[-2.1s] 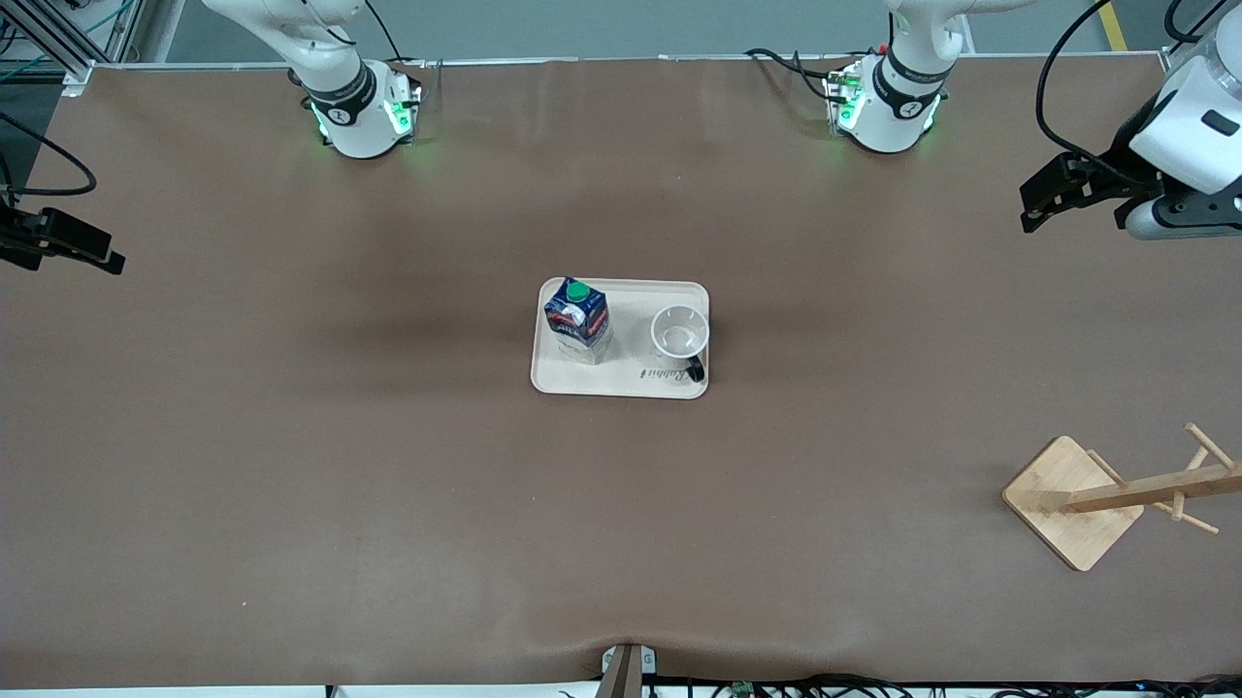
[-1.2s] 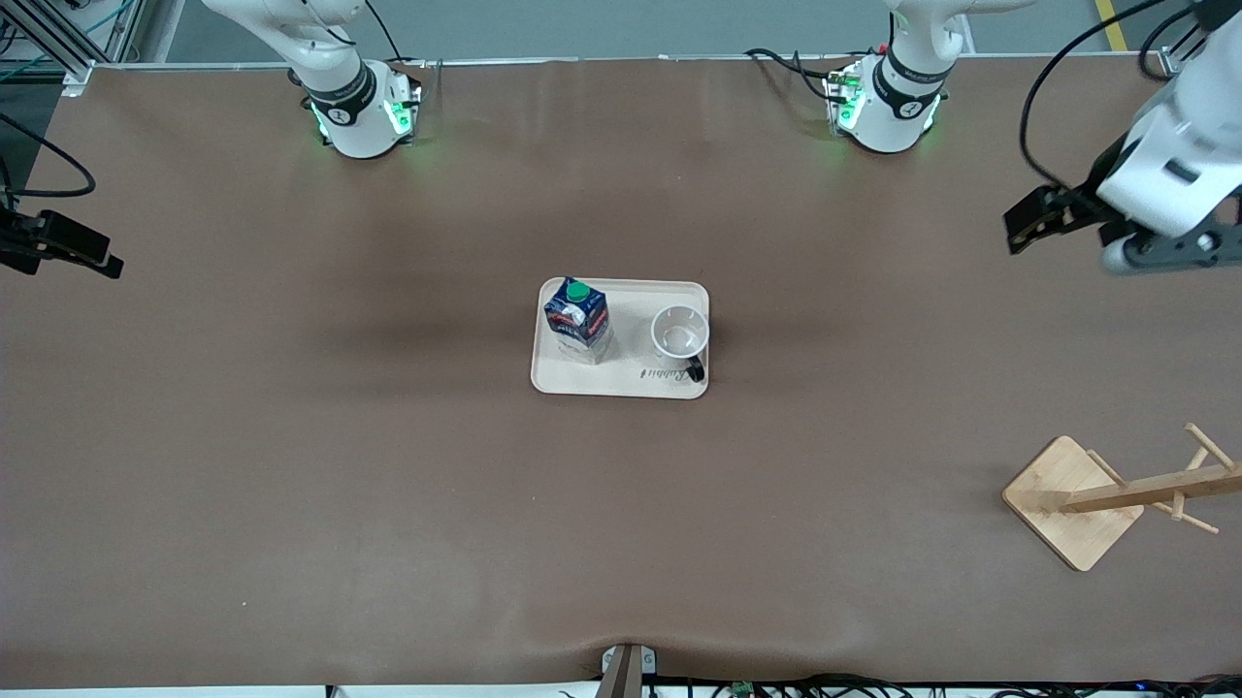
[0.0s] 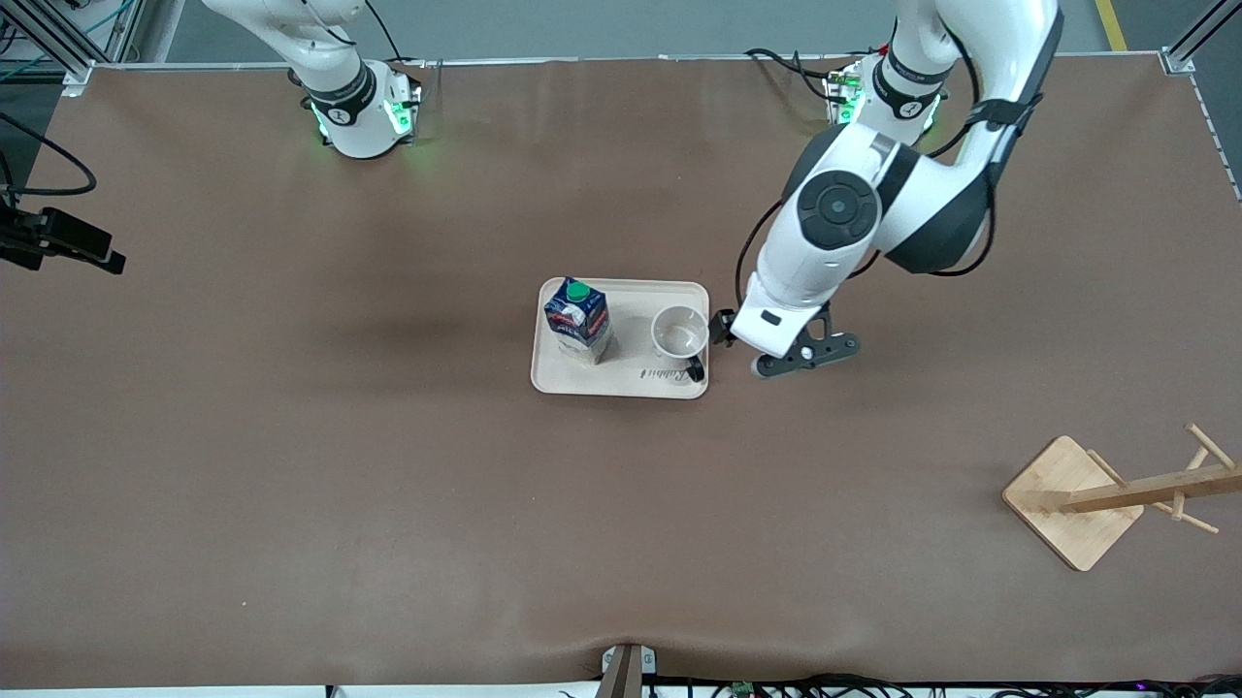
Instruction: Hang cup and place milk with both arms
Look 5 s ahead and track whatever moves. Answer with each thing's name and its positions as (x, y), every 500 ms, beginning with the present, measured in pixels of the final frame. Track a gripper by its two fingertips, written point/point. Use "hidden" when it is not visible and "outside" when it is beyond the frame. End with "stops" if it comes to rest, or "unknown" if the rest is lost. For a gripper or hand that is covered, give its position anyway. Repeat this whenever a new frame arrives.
blue and white milk carton: (578, 320) (578, 320) (578, 320) (578, 320) (578, 320) (578, 320) (578, 320) (578, 320) (578, 320) (578, 320) (548, 309)
white smiley mug: (679, 335) (679, 335) (678, 336) (676, 338) (723, 338) (865, 360) (987, 369) (1075, 365) (1124, 372) (1150, 385) (1166, 390)
robot's left gripper: (729, 339)/(786, 324) (699, 329)/(744, 317) (679, 332)/(711, 321) (693, 328)/(696, 327) (739, 323)/(742, 321) (885, 343)/(889, 342) (1032, 355)/(1037, 354) (1120, 355)/(1125, 355) (1167, 366)/(1172, 366) (1178, 385)/(1183, 385) (1198, 389)/(1203, 389)
robot's right gripper: (43, 263)/(119, 266) (90, 269)/(158, 270) (119, 271)/(182, 273) (133, 270)/(191, 274) (137, 281)/(194, 286) (186, 309)/(243, 311) (335, 276)/(392, 286) (444, 269)/(496, 295) (533, 266)/(579, 298) (558, 279)/(601, 310) (564, 294)/(593, 320)

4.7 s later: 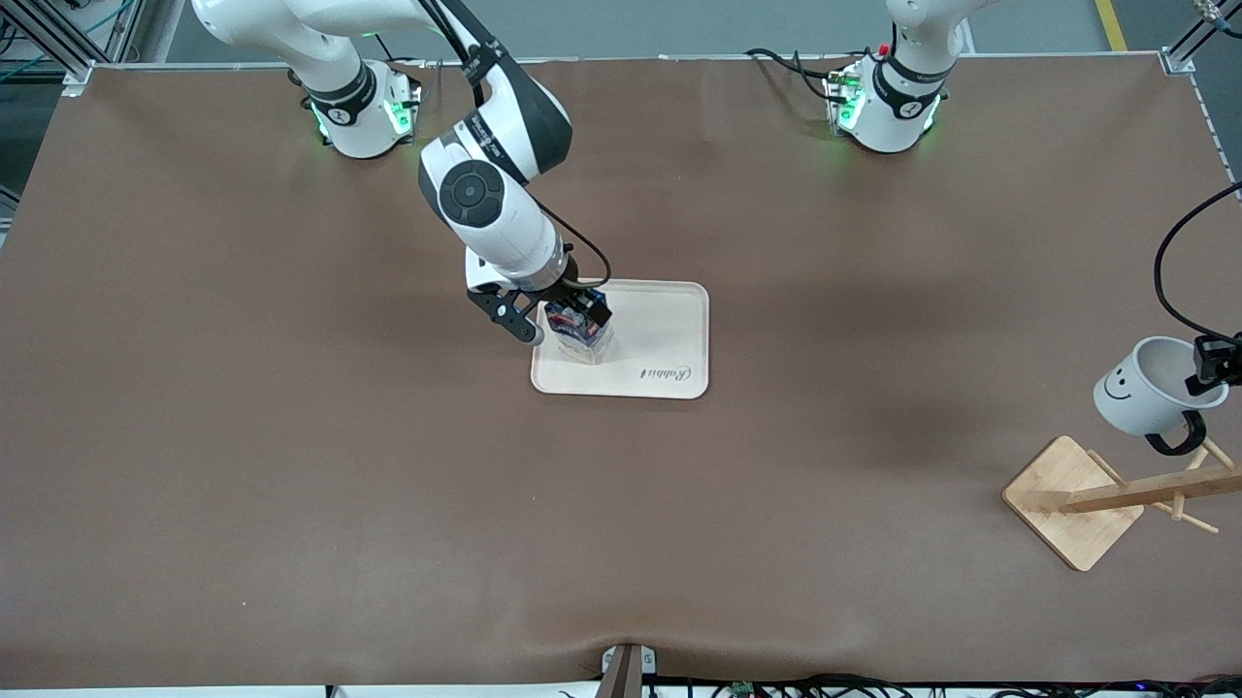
blue and white milk carton: (578, 320) (524, 300) (452, 300) (346, 336) (272, 351) (253, 347) stops
white smiley mug: (1157, 390) (1174, 390) (1178, 413) (1162, 461) (1158, 465) (1164, 448) (1164, 445) (1164, 444) (1158, 456) (1158, 456) (1164, 446)
robot's left gripper: (1191, 389)/(1196, 389) (1210, 386)/(1214, 387) (1216, 398)/(1220, 399) (1176, 400)/(1225, 408) (1152, 399)/(1220, 412) (1137, 404)/(1204, 411) (1107, 406)/(1176, 403) (1097, 400)/(1169, 398) (1067, 401)/(1136, 398) (1048, 398)/(1117, 395) (1049, 382)/(1120, 379)
robot's right gripper: (558, 289)/(599, 320) (554, 285)/(582, 313) (405, 274)/(435, 298) (302, 316)/(335, 330) (215, 333)/(249, 343) (197, 333)/(228, 340) (198, 335)/(225, 342) (198, 330)/(231, 339) (188, 328)/(237, 341) (133, 345)/(188, 357) (33, 348)/(108, 348)

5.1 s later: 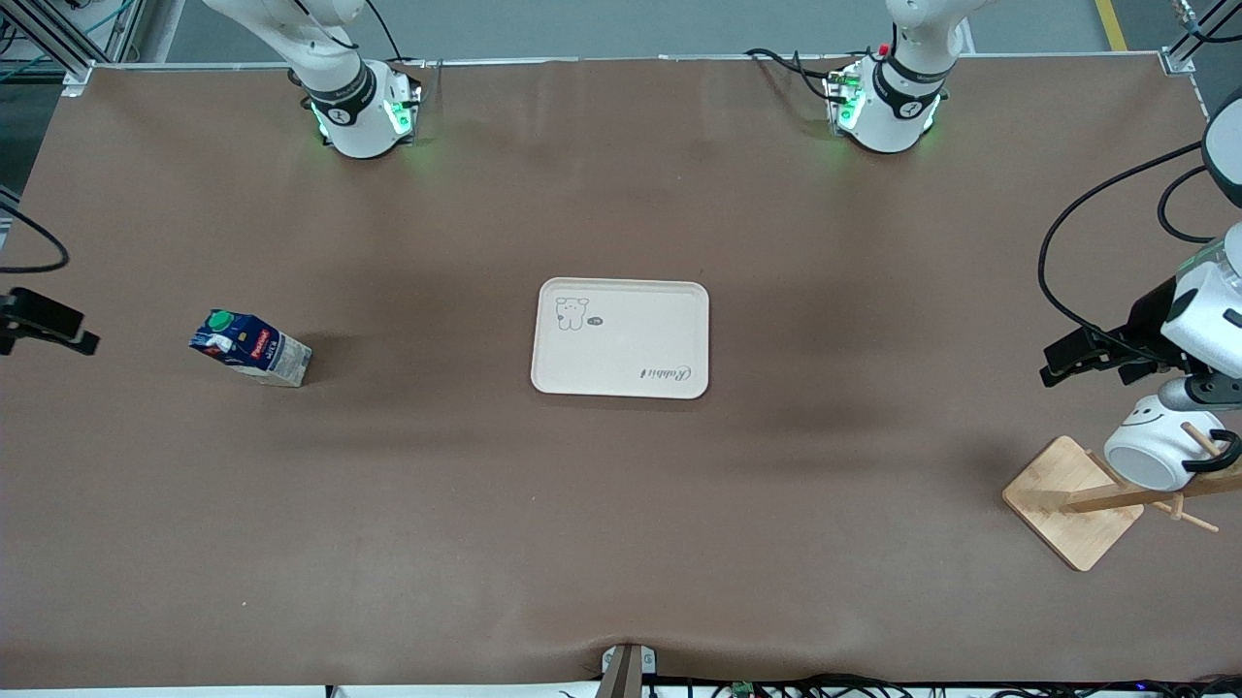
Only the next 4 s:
robot's left gripper: (1048, 380)/(1119, 378) (1036, 367)/(1110, 367) (1038, 298)/(1120, 298) (1036, 223)/(1121, 221) (1041, 213)/(1125, 210) (1035, 210)/(1117, 208) (1037, 205)/(1119, 203) (1036, 219)/(1119, 218) (1033, 220)/(1117, 219)
robot's right gripper: (17, 348)/(95, 348) (26, 276)/(106, 271) (62, 232)/(141, 225) (20, 225)/(112, 217) (27, 231)/(120, 223) stops

